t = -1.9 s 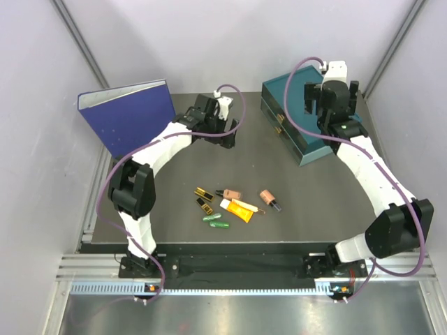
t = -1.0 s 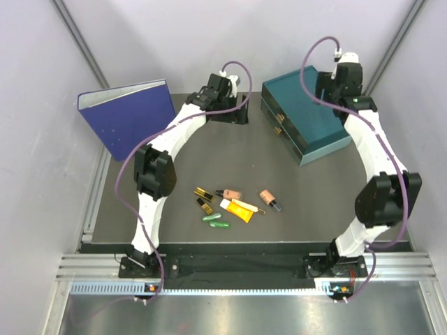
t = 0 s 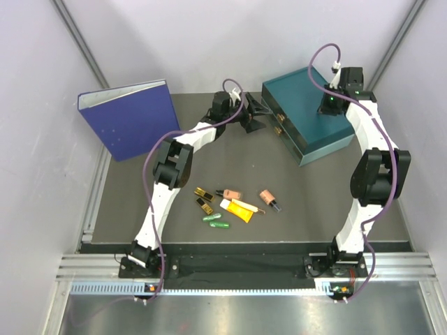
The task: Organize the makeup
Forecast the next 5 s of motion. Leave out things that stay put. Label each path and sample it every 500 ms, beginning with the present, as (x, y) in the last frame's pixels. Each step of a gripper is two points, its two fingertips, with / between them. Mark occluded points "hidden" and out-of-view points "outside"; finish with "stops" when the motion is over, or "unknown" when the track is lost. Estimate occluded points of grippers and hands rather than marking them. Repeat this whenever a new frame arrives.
clear upper drawer with gold knob: (299, 114) (299, 114) (299, 114) (299, 114) (294, 117) (284, 121) (277, 124) (272, 126) stops
robot's left gripper: (265, 125)/(271, 112) (274, 120)/(279, 110) (277, 123)/(280, 116) (281, 118)/(281, 116) (276, 121)/(277, 118) (263, 126)/(265, 123) (252, 131)/(254, 128) (244, 140)/(253, 131) (230, 136)/(245, 133) (214, 152)/(231, 162) (222, 170)/(234, 187)

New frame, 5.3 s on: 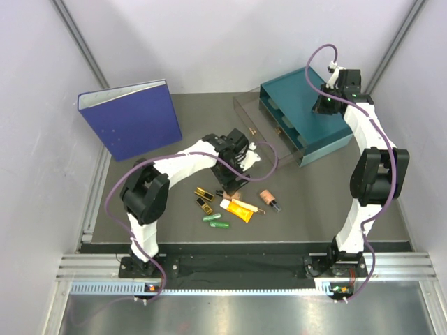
foundation bottle with black pump: (229, 194) (231, 192) (234, 189) (229, 181) hidden hidden (283, 124) (286, 136) (287, 149) stops
robot's left gripper: (221, 180)/(231, 196) (218, 187)/(227, 200) (226, 189)/(231, 195) (221, 187)/(227, 192) (229, 133)/(236, 138) (255, 124)/(262, 129) (280, 128)/(286, 133) (277, 143)/(283, 148) (274, 138)/(286, 149) (260, 141)/(272, 157) (257, 173)/(265, 188)

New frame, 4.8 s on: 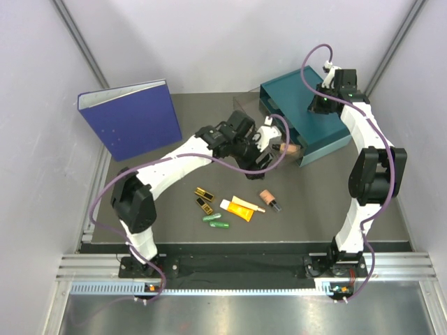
foundation bottle with gray cap: (270, 200) (270, 200) (288, 194) (305, 186) (319, 181) (332, 177) (338, 173) (338, 173) (333, 174) (328, 173) (330, 169)
robot's left gripper: (256, 163)/(264, 178) (262, 191)/(267, 207) (264, 194)/(268, 209) (255, 192)/(261, 206) (246, 171)/(256, 187) (236, 165)/(248, 179) stops
robot's right gripper: (309, 109)/(309, 109) (308, 109)/(308, 109) (307, 109)/(307, 109) (311, 116)/(311, 116) (320, 129)/(330, 130) (322, 175)/(338, 176) (338, 166)/(355, 169) (333, 163)/(343, 166) (329, 171)/(342, 175) (328, 173)/(339, 178) (328, 180)/(330, 181)

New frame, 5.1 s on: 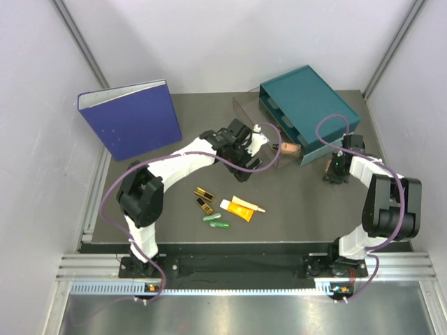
foundation bottle with gray cap: (331, 169) (333, 172) (324, 155) (295, 135) (272, 119) (264, 123) (262, 131) stops
robot's left gripper: (235, 166)/(247, 180) (235, 166)/(247, 180) (235, 168)/(247, 183) (234, 164)/(247, 177) (220, 154)/(235, 163) (220, 154)/(236, 162) (222, 154)/(237, 163) (232, 167)/(241, 183) (245, 191)/(250, 207) (245, 197)/(248, 209) (249, 198)/(249, 198)
robot's right gripper: (328, 180)/(329, 180) (329, 185)/(331, 186) (338, 160)/(341, 161) (309, 128)/(311, 128) (271, 133)/(273, 133) (266, 136)/(270, 136) (265, 130)/(274, 129) (322, 96)/(322, 96) (315, 114)/(315, 114) stops

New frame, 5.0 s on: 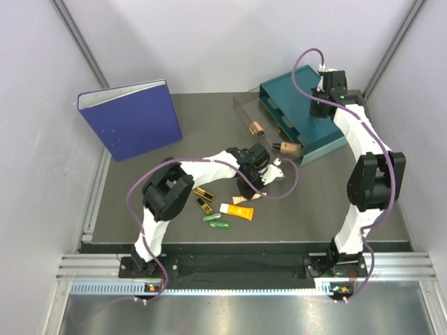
slim beige tube: (248, 198) (217, 173) (241, 115) (262, 107) (271, 120) (277, 133) stops
orange tube with white cap: (237, 211) (237, 211) (237, 211) (237, 211) (237, 211) (237, 211) (237, 211) (237, 210) (237, 207) (239, 190) (249, 145)
robot's left gripper: (249, 198)/(249, 198) (219, 174)/(219, 174) (241, 114)/(241, 114) (265, 106)/(265, 106) (269, 114)/(277, 111) (254, 111)/(266, 118) (240, 165)/(246, 183) (240, 196)/(241, 215) (236, 202)/(237, 209) (237, 195)/(238, 201) (248, 153)/(250, 156)

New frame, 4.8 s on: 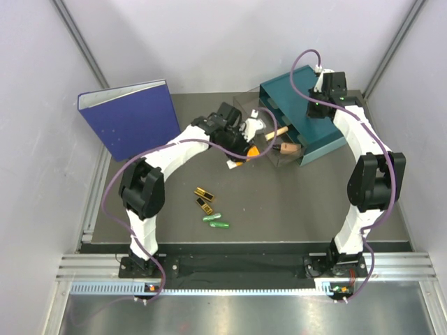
clear upper drawer with gold knob: (272, 126) (272, 126) (272, 126) (272, 126) (272, 126) (273, 126) (278, 124) (290, 119) (299, 114) stops
foundation bottle with black pump: (287, 149) (287, 149) (287, 149) (287, 149) (287, 149) (288, 148) (292, 146) (298, 143) hidden hidden hidden
foundation bottle with gray cap: (259, 131) (259, 131) (259, 131) (259, 131) (259, 131) (260, 131) (265, 128) (274, 124) hidden hidden hidden
slim beige tube: (277, 133) (277, 133) (277, 133) (277, 133) (277, 133) (277, 133) (281, 131) (287, 127) hidden hidden hidden
orange tube with white cap: (244, 157) (260, 120) (270, 105) (285, 126) (284, 137) (284, 137) (287, 136) (290, 135) (296, 131) stops
robot's left gripper: (243, 158)/(245, 162) (261, 122)/(263, 123) (273, 100)/(274, 101) (269, 107)/(278, 109) (247, 113)/(250, 114) (242, 133)/(242, 133) (261, 135)/(261, 135) (275, 133)/(275, 133) (289, 127)/(289, 127) (272, 142)/(281, 145) (266, 127)/(280, 136)

